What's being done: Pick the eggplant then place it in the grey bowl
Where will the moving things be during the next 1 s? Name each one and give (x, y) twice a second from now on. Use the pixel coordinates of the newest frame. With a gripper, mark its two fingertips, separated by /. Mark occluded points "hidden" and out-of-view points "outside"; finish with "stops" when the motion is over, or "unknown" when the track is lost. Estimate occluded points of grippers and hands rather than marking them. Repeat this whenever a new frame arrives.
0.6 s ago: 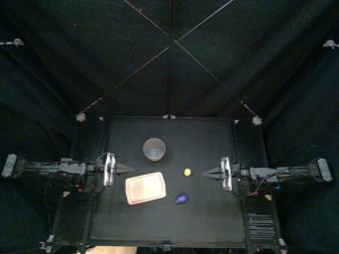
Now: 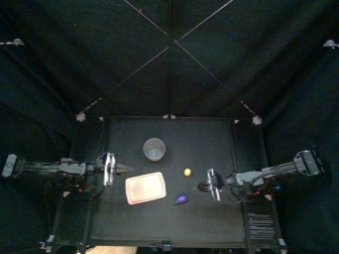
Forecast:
right gripper: (192, 188)/(192, 190) (184, 188)/(187, 204) (181, 190)/(185, 208)

